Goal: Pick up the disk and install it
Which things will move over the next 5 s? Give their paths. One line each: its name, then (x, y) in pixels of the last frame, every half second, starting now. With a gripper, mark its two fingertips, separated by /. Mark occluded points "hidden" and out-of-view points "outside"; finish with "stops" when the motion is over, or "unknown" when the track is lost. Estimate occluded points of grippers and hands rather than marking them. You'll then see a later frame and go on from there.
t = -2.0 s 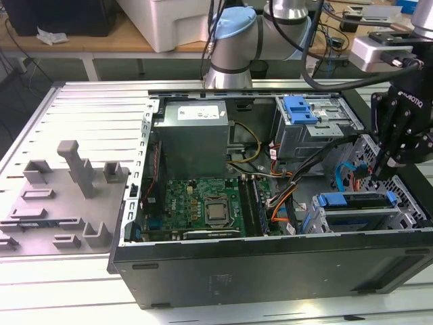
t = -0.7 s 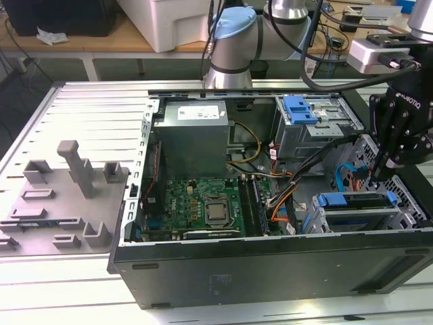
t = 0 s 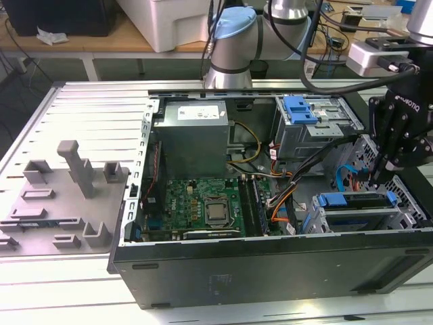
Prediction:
gripper: (381, 172)/(383, 175) (382, 174)/(384, 177) (382, 174)/(384, 177) (382, 174)/(384, 177) (381, 174)/(384, 177) (381, 174)/(384, 177) (381, 174)/(384, 178) (381, 176)/(383, 179) (379, 178)/(382, 181) stops

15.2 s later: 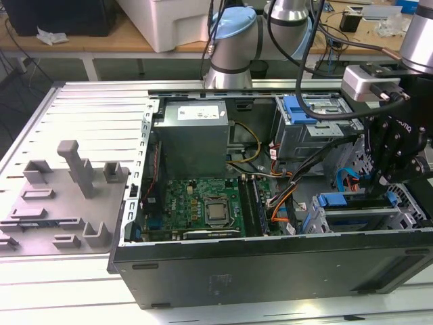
gripper: (375, 185)/(378, 188) (375, 184)/(377, 187) (375, 185)/(377, 188) (374, 185)/(377, 188) (374, 185)/(377, 188) (374, 186)/(376, 189) (374, 186)/(376, 190) (372, 188)/(375, 191) (367, 162)/(396, 198) (370, 155)/(400, 191) (367, 153)/(398, 189)

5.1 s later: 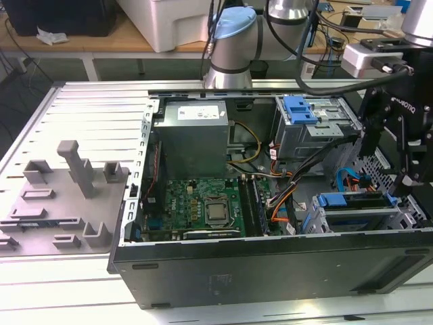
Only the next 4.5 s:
gripper: (367, 153)/(397, 188) (366, 151)/(396, 185) (366, 151)/(397, 186) (366, 152)/(396, 186) (366, 152)/(396, 186) (357, 152)/(387, 186) (356, 153)/(385, 187) (358, 160)/(380, 186) (361, 166)/(376, 183) (362, 167)/(376, 184)

